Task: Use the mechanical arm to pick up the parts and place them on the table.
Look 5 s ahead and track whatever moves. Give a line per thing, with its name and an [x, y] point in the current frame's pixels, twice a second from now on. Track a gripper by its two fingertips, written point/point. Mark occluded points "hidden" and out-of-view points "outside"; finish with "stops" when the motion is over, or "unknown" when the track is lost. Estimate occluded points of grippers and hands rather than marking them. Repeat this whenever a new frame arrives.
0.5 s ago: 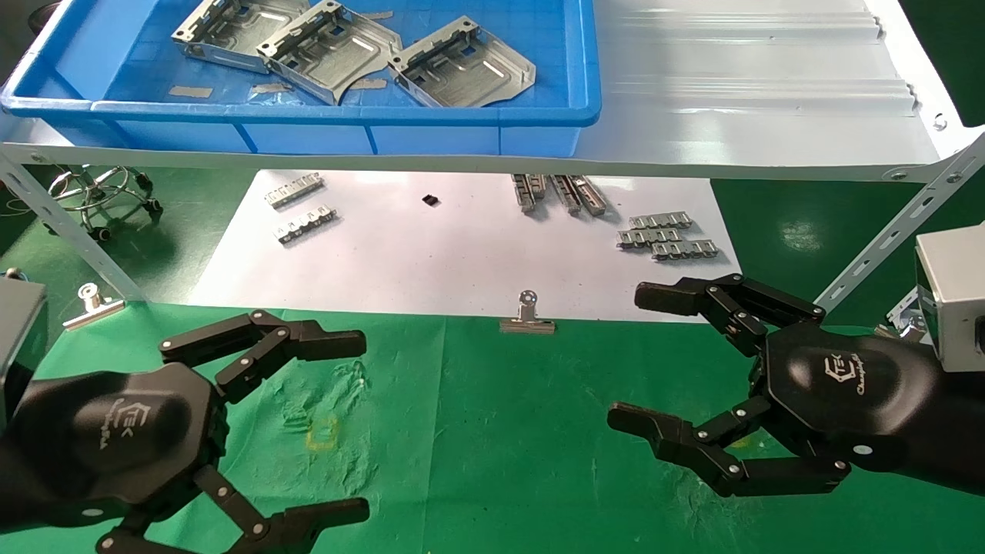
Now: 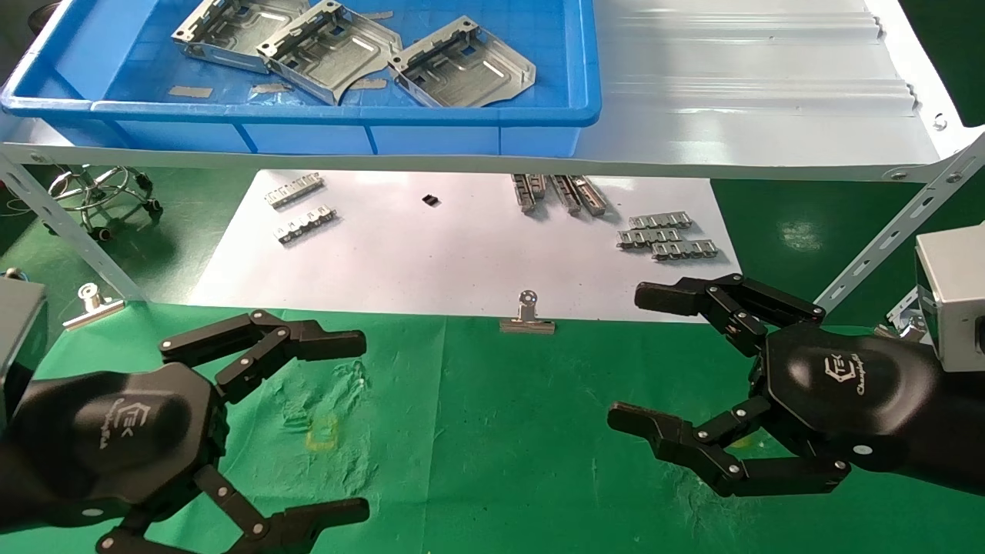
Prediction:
stamped metal bracket plate: [463, 63] [463, 63] [463, 63] [463, 63] [463, 63] [463, 63] [463, 63] [463, 63] [462, 63] [458, 60] [457, 26]
robot's left gripper: [330, 520]/[337, 381] [341, 504]/[344, 371] [395, 362]/[377, 262] [435, 156]/[397, 95] [460, 69]/[415, 22] [446, 43]/outside [444, 63]/[395, 21] [456, 69]/[411, 30] [452, 68]/[420, 40] [442, 52]/[429, 41] [436, 5]/outside
robot's right gripper: [574, 411]/[595, 296] [572, 409]/[594, 298] [564, 393]/[583, 306] [558, 364]/[567, 326] [559, 348]/[561, 339] stops

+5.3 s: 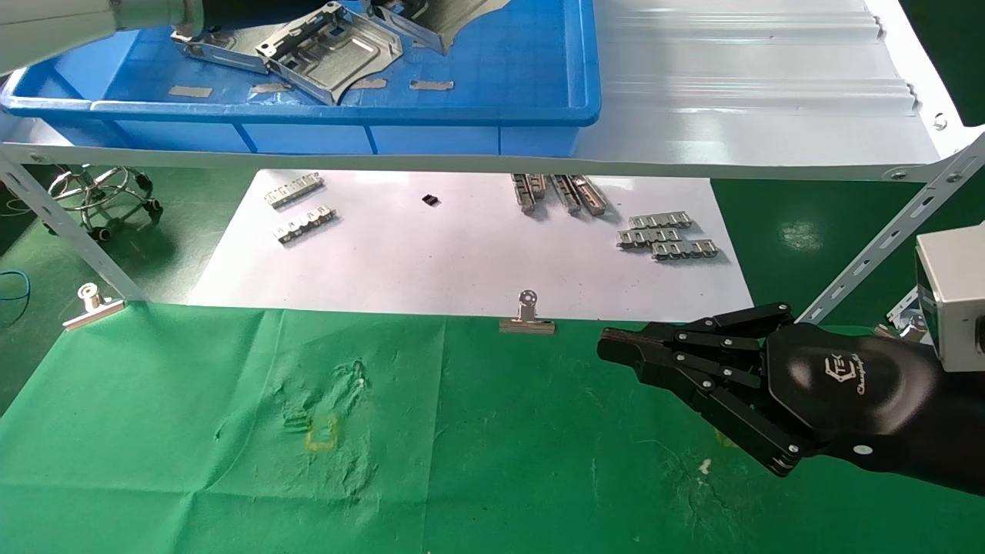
stamped metal bracket plate: [439, 2] [403, 62] [363, 173] [316, 392] [299, 485] [303, 462] [310, 436] stops
robot's left gripper: outside [400, 21]/[394, 11] [361, 115]/[358, 101] [334, 351]/[336, 337] [311, 464]/[315, 451] [323, 426]/[326, 416] [326, 411]/[328, 401] [326, 413]/[329, 395] [336, 453]/[342, 404] [352, 470]/[357, 388] [360, 474]/[361, 376]
robot's right gripper: [559, 347]/[560, 341] [559, 347]/[560, 341] [559, 347]/[560, 341] [559, 347]/[560, 341] [559, 347]/[560, 341] [559, 347]/[560, 341] [559, 347]/[560, 341] [559, 347]/[560, 341] [559, 347]/[561, 340] [558, 361]/[566, 327] [563, 389]/[581, 308]

